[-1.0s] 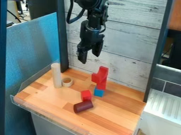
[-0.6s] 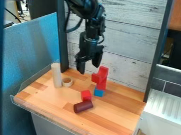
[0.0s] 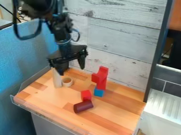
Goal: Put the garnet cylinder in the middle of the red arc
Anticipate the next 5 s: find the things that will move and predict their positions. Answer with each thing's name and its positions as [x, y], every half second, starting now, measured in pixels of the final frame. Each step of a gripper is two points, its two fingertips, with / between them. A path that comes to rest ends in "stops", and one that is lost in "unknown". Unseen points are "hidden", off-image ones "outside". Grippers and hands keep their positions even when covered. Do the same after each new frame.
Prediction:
garnet cylinder: [83, 107] [83, 107] [83, 107] [83, 107] [83, 107] [83, 107] [84, 106] [86, 103] [88, 101] [93, 83] [96, 69]
black robot gripper: [61, 75]/[82, 69] [57, 81]/[75, 84] [63, 93]/[78, 103] [69, 99]/[84, 109] [72, 101]/[86, 111] [74, 104]/[87, 114] [77, 104]/[89, 113] [80, 103]/[91, 109] [83, 101]/[94, 105] [86, 85]/[99, 86] [89, 73]/[103, 70]

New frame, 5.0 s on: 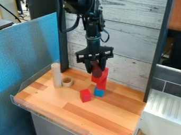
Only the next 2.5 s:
garnet cylinder: [96, 69] [100, 65] [103, 65] [103, 65] [104, 67] [103, 67]
black robot gripper: [89, 73]/[103, 70] [94, 69]/[105, 65] [98, 70]/[107, 65] [99, 70]/[107, 64] [101, 72]/[107, 65] [100, 72]/[106, 65]

